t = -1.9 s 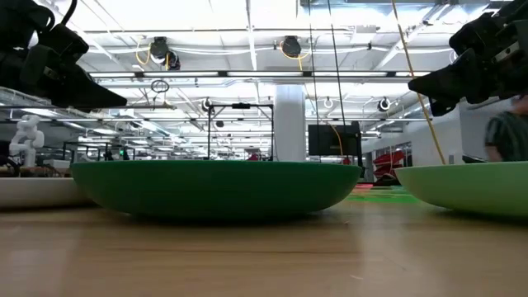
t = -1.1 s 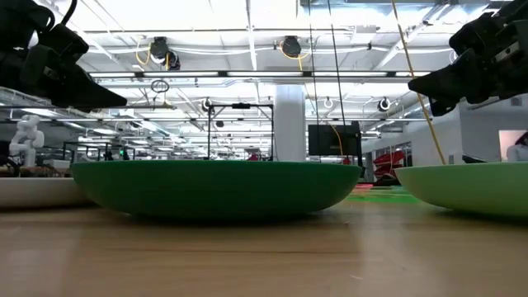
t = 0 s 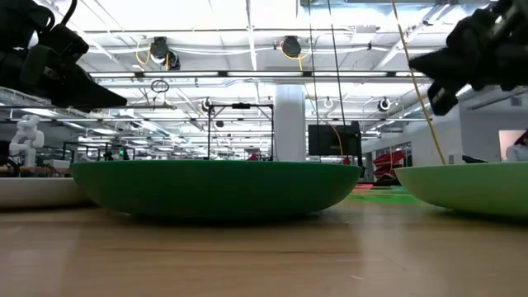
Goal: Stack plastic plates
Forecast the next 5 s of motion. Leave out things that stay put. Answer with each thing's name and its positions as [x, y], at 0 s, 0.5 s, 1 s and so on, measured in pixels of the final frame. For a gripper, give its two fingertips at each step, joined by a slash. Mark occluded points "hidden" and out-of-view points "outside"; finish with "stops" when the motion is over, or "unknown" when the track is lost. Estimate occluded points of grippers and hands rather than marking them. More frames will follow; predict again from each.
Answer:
robot's left gripper: [126, 102]/[126, 102] [132, 49]/[132, 49] [122, 8]/[122, 8] [120, 4]/[120, 4] outside stops
robot's right gripper: [412, 71]/[411, 72] [388, 40]/[387, 42] [344, 4]/[344, 6] [331, 26]/[331, 28] [458, 108]/[458, 110] [422, 130]/[421, 131] [399, 134]/[399, 134] [383, 126]/[383, 126] [399, 121]/[395, 121] [428, 151]/[403, 151] [425, 181]/[403, 178]

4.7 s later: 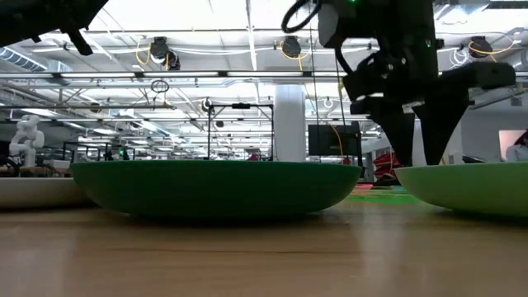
light green plate: [516, 189] [516, 189] [515, 189] [511, 189] [509, 191] [523, 187] [510, 108] [394, 32] [298, 55] [235, 119] [223, 143]
robot's right gripper: [431, 169]/[407, 167] [417, 182]/[395, 179] [411, 181]/[394, 181] [406, 181]/[398, 181] [413, 181]/[412, 181] [428, 163]/[428, 163] [449, 115]/[449, 116] [371, 67]/[371, 67] [290, 107]/[290, 107] [281, 135]/[281, 135] [281, 137]/[281, 138]

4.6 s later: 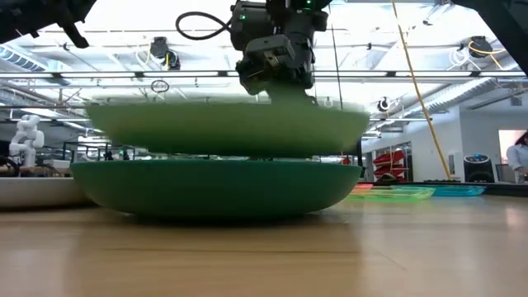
light green plate: [227, 128] [222, 146] [217, 163] stops
robot's left gripper: outside outside outside outside [125, 16]/[125, 16] [126, 24]/[126, 24] outside stops
robot's right gripper: [281, 137]/[281, 137] [279, 137]/[280, 137] [270, 133]/[276, 139] [271, 97]/[274, 103] [269, 117]/[272, 119] [239, 115]/[243, 115] [202, 112]/[207, 112] [232, 162]/[234, 159] [234, 168]/[235, 167] [233, 185]/[234, 183] [232, 192]/[232, 191]

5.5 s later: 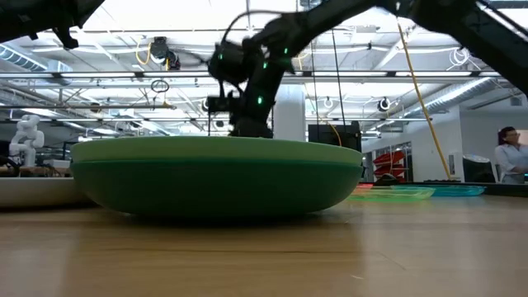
pink plate: hidden hidden [221, 88] [218, 111] [214, 136] hidden hidden hidden hidden hidden hidden
robot's left gripper: outside outside outside outside outside [123, 3]/[123, 3] [163, 47]/[163, 47] [105, 130]/[105, 130] [113, 166]/[111, 166] [120, 167]/[109, 166] [121, 171]/[111, 170]
robot's right gripper: [232, 167]/[232, 167] [247, 103]/[247, 103] [238, 44]/[238, 44] [240, 121]/[239, 121] [229, 122]/[228, 124] [279, 120]/[271, 120] [300, 70]/[294, 70] [328, 30]/[324, 33] [346, 24]/[341, 27] [355, 33]/[350, 36] [357, 37]/[352, 39]

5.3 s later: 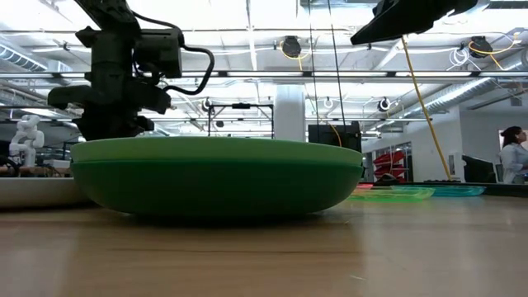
white plate: [40, 192] [40, 192] [38, 192] [61, 171] [103, 135] [152, 93] [219, 48] [241, 81] [240, 109] [236, 124] hidden
robot's left gripper: [120, 171]/[110, 170] [115, 188]/[104, 188] [98, 193]/[90, 193] [85, 186]/[84, 186] [102, 148]/[102, 148] [152, 74]/[152, 74] [190, 56]/[190, 55] [210, 89]/[210, 88] [209, 101]/[210, 99] stops
robot's right gripper: [357, 36]/[352, 39] [357, 37]/[352, 40] [357, 37]/[352, 40] [357, 37]/[352, 40] [356, 35]/[351, 39] [359, 41]/[354, 44] [370, 53]/[365, 55] [407, 68]/[403, 73] [410, 72]/[406, 77] [409, 71]/[405, 76] [405, 67]/[402, 72]

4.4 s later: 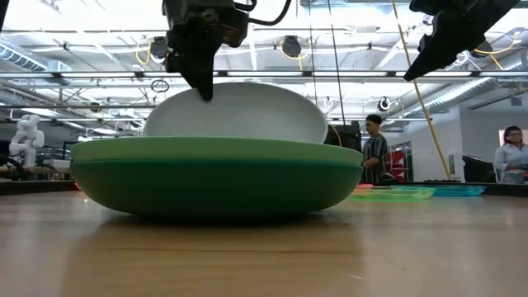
translucent neon green plate: [389, 194] [389, 194] [389, 194] [389, 194] [389, 194] [389, 194] [387, 194] [380, 194] [375, 194] stops
robot's left gripper: [207, 101]/[209, 100] [205, 103]/[209, 99] [210, 94]/[208, 94] [201, 87]/[198, 85] [218, 24]/[216, 23] [199, 46]/[197, 45] [187, 52]/[186, 51] stops
robot's right gripper: [409, 72]/[405, 76] [406, 68]/[403, 74] [400, 74]/[398, 79] [394, 97]/[396, 102] [367, 121]/[374, 129] [449, 172]/[460, 171] [417, 180]/[429, 180] [409, 194]/[421, 193] [397, 193]/[408, 193] [395, 192]/[400, 192] [397, 191]/[398, 191]

